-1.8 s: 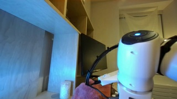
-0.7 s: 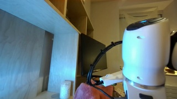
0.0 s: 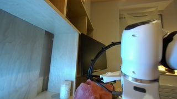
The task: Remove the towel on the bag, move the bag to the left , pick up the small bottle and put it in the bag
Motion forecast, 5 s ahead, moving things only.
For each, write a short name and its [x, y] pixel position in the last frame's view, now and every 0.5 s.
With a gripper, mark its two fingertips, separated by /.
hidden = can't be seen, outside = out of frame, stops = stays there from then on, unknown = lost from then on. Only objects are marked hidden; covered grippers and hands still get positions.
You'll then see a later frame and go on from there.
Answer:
small clear bottle: hidden hidden hidden hidden hidden hidden hidden hidden hidden [138, 94] [138, 85]
gripper: outside outside [146, 98]/[164, 96] outside outside outside outside outside outside [134, 97]/[140, 96] [137, 80]/[143, 80]

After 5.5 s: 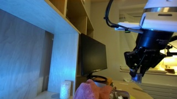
small clear bottle: [137, 75] [123, 82] [118, 93] [113, 97] [112, 97] [112, 97] [112, 97] [112, 97] [112, 97] [113, 97] [119, 97]
yellow and grey bag: [119, 97] [119, 97] [119, 97] [121, 97] [121, 97] [121, 97] [121, 97] [121, 97] [121, 97] [123, 96] [127, 97]
gripper: [132, 76]/[139, 75] [118, 82]/[125, 81] [114, 96]/[120, 94] outside/[120, 96] [102, 90]/[118, 86] [109, 77]/[125, 73] [124, 93]/[139, 87] outside/[143, 98] outside [137, 98]/[138, 98] outside

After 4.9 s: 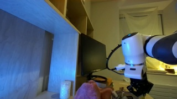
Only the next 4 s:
small clear bottle: [117, 97] [125, 98] [124, 98] [122, 98] stops
yellow and grey bag: [126, 97] [132, 97] [132, 97] [131, 96] stops
gripper: outside outside outside outside [141, 91]/[156, 91] [149, 82]/[166, 83] [156, 91]/[174, 92] [154, 96]/[172, 97] [152, 95]/[170, 96]

